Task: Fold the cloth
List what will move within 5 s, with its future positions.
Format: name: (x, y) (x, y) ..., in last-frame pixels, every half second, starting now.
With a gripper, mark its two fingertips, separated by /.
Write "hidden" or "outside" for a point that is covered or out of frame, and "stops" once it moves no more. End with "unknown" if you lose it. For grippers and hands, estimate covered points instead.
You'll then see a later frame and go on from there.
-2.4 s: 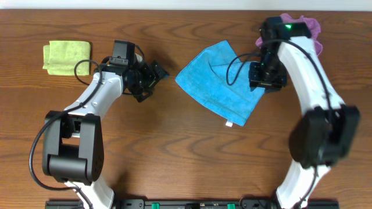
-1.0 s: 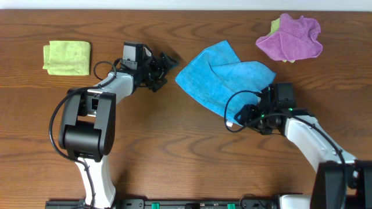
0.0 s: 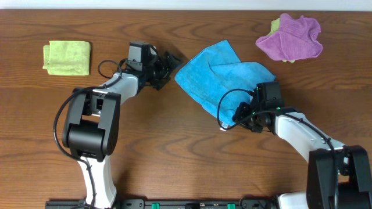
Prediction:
blue cloth: (224, 81) (225, 81) (225, 83) (220, 93) (218, 98) (218, 100) (214, 105) (211, 107) stops
robot's left gripper: (172, 76)/(183, 62) (181, 76)/(186, 70) (184, 76)/(184, 75) (172, 92)/(172, 92) (172, 116)/(172, 115) (176, 122)/(176, 122) (173, 122)/(174, 122) (158, 121)/(163, 118) (157, 142)/(159, 140) (143, 151)/(151, 145) (132, 141)/(151, 127)
robot's right gripper: (234, 118)/(234, 118) (234, 118)/(234, 118) (232, 120)/(232, 120) (232, 130)/(232, 130) (242, 136)/(242, 136) (250, 125)/(250, 125) (254, 129)/(261, 132) (255, 134)/(263, 138) (252, 151)/(264, 156) (251, 153)/(262, 157) (247, 144)/(260, 148)

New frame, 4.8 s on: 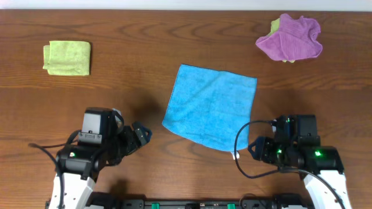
blue cloth: (210, 107) (210, 107) (210, 107) (211, 108) (212, 108) (214, 109) (214, 113) (212, 118) (213, 111) (214, 103) (213, 97)
robot's left gripper: (131, 146)/(150, 133) (140, 129)/(156, 114) (159, 121)/(173, 108) (169, 122)/(182, 109) (173, 124)/(186, 111) (178, 125)/(178, 124) (182, 123)/(182, 123) (174, 129)/(174, 129) (176, 126)/(177, 126) (177, 101)/(178, 101) (183, 76)/(184, 76)
robot's right gripper: (249, 147)/(262, 151) (242, 141)/(254, 146) (240, 142)/(250, 148) (239, 142)/(248, 148) (240, 141)/(248, 147) (244, 141)/(244, 141) (242, 151)/(242, 151) (244, 155)/(244, 155) (249, 137)/(249, 137) (250, 117)/(250, 117) (252, 103)/(252, 103)

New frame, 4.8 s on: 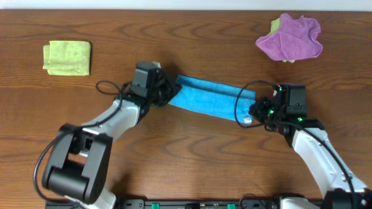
robot's left gripper: (181, 85)/(181, 85) (185, 74)/(185, 74) (183, 73)/(184, 73) (172, 76)/(184, 68) (166, 72)/(183, 60) (186, 69)/(186, 69) (187, 81)/(187, 80) (184, 89)/(184, 88) (183, 91)/(183, 90) (183, 92)/(183, 92) (187, 96)/(187, 96)
robot's right gripper: (252, 107)/(252, 107) (254, 101)/(254, 101) (252, 99)/(252, 99) (250, 95)/(261, 103) (249, 97)/(266, 110) (246, 106)/(265, 124) (246, 101)/(264, 119) (244, 100)/(261, 118) (240, 96)/(255, 113) (243, 103)/(243, 103) (235, 87)/(235, 87)

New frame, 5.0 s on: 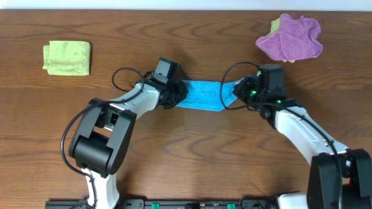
blue cloth: (209, 94) (205, 92) (199, 93) (192, 95) (188, 97) stops
robot's left gripper: (187, 96)/(187, 96) (187, 96)/(188, 96) (188, 98)/(188, 98) (176, 88)/(177, 88) (159, 84)/(159, 84) (146, 82)/(146, 82) (132, 76)/(133, 76) (130, 76)/(131, 75) (125, 83)/(143, 68) (133, 97)/(150, 81) (150, 106)/(168, 92)
robot's right gripper: (235, 87)/(235, 87) (215, 84)/(215, 84) (200, 80)/(200, 80) (191, 85)/(191, 85) (182, 90)/(182, 90) (173, 95)/(173, 95) (159, 105)/(182, 105) (158, 98)/(183, 97) (201, 94)/(229, 91) (239, 141)/(267, 137) (249, 145)/(276, 149)

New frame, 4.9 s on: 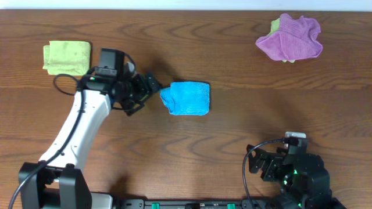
blue cloth: (187, 98) (187, 98) (187, 98) (187, 98) (187, 98) (187, 98) (191, 97) (187, 90) (156, 64) (124, 37) (93, 20)
robot's left gripper: (146, 104)/(164, 89) (157, 118)/(173, 104) (166, 119)/(179, 104) (168, 116)/(180, 100) (167, 114)/(179, 98) (172, 110)/(183, 94) (181, 108)/(181, 108) (183, 94)/(183, 93) (150, 53)/(150, 52) (111, 25)/(112, 25) (84, 17)/(84, 17)

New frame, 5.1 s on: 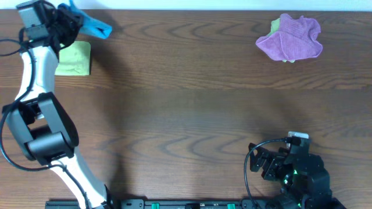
blue cloth: (87, 23) (82, 27) (84, 37) (77, 41) (70, 45) (64, 48) stops
robot's left gripper: (79, 19)/(79, 19) (75, 23)/(75, 22) (79, 34)/(79, 34) (56, 43)/(56, 42) (52, 52)/(56, 42) (47, 65)/(55, 45) (40, 56)/(56, 37) (67, 71)/(89, 56) (83, 72)/(108, 62) (99, 101)/(126, 99) (95, 141)/(122, 139)

